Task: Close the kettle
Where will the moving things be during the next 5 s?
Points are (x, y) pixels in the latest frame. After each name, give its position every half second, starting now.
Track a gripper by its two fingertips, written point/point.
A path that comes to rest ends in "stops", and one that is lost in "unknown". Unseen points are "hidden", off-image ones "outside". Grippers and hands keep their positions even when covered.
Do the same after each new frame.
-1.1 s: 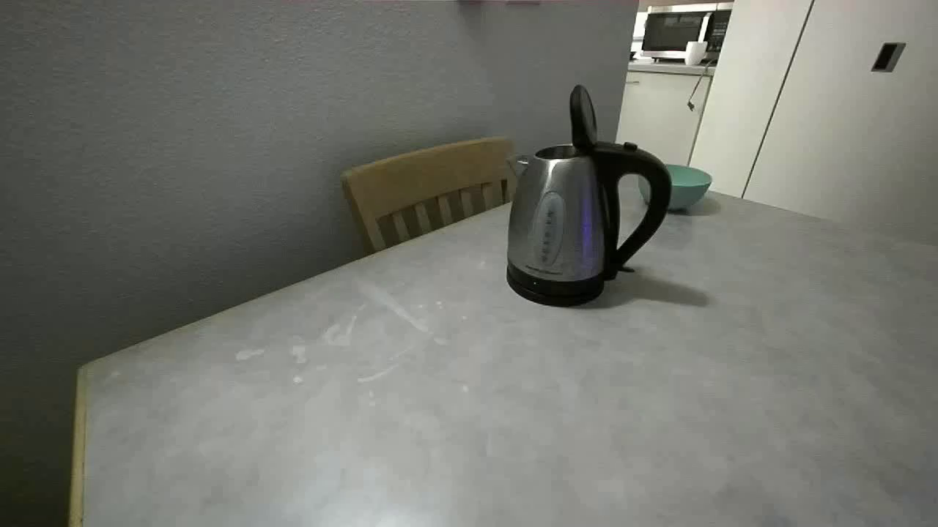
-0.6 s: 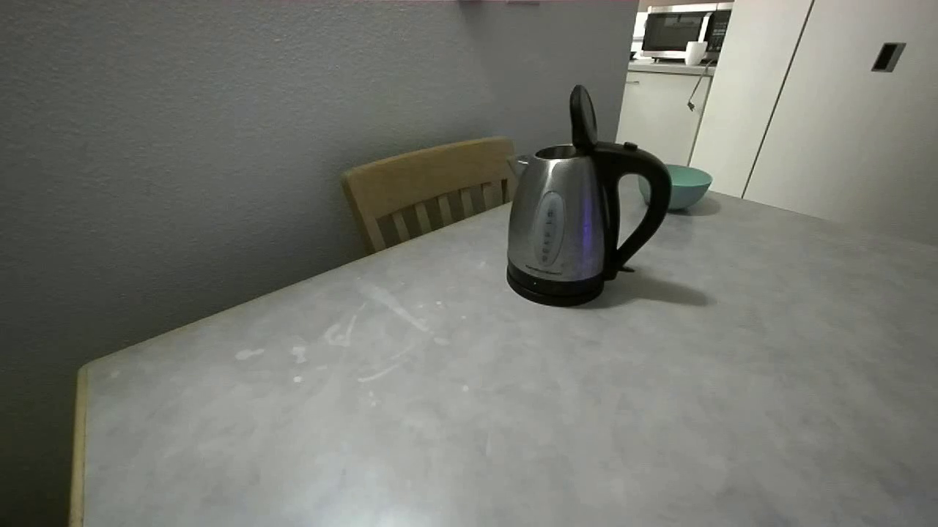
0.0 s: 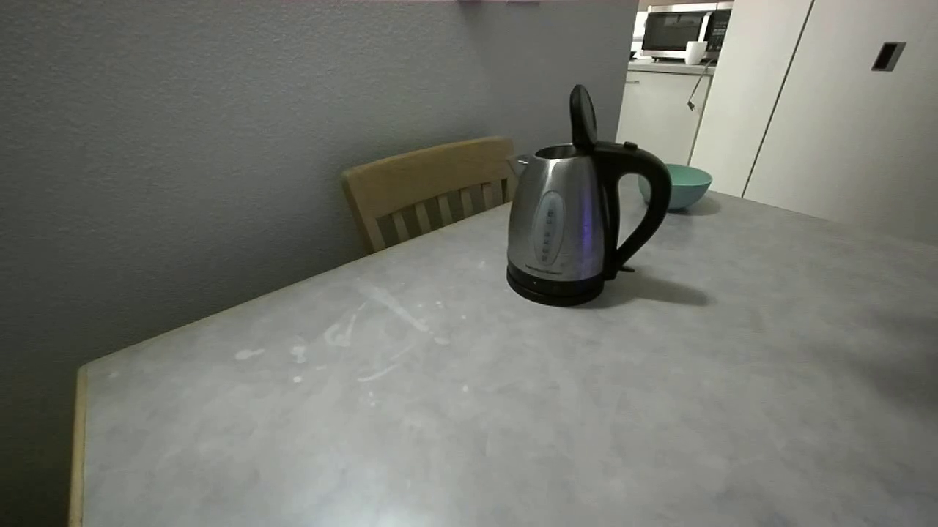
black kettle lid: (583, 117) (583, 117) (583, 117) (583, 117) (583, 117) (583, 117) (578, 121) (569, 133) (564, 148) stops
gripper: outside outside outside (756, 13)/(676, 14) (673, 64)/(639, 62) (618, 107)/(617, 107) (593, 127)/(592, 127) (569, 116)/(568, 115) (574, 142)/(573, 142) (571, 144)/(570, 144) (563, 142)/(563, 142)

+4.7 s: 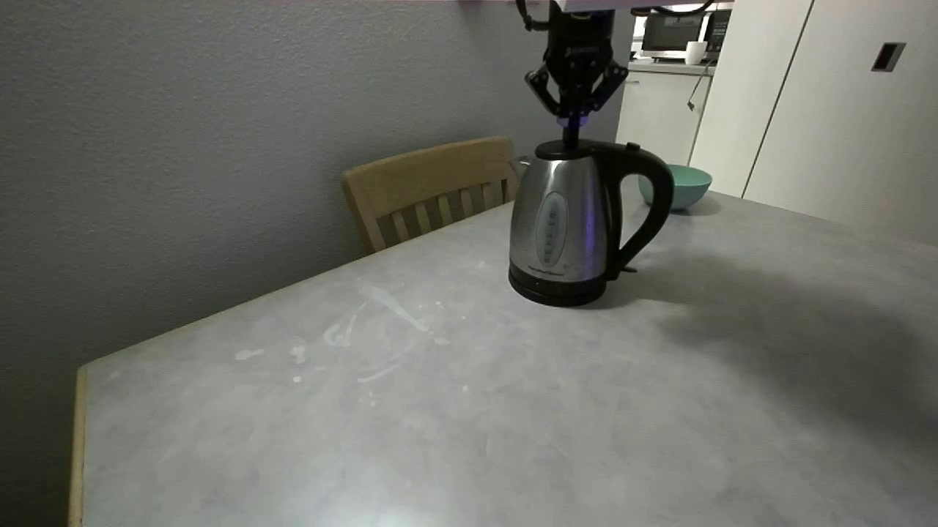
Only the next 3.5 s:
gripper: (569, 144)/(569, 144) (558, 135)/(558, 135) (559, 128)/(558, 128) (576, 147)/(576, 148) (560, 139)/(559, 139) (545, 81)/(545, 81) (565, 68)/(555, 69) (589, 68)/(542, 74)

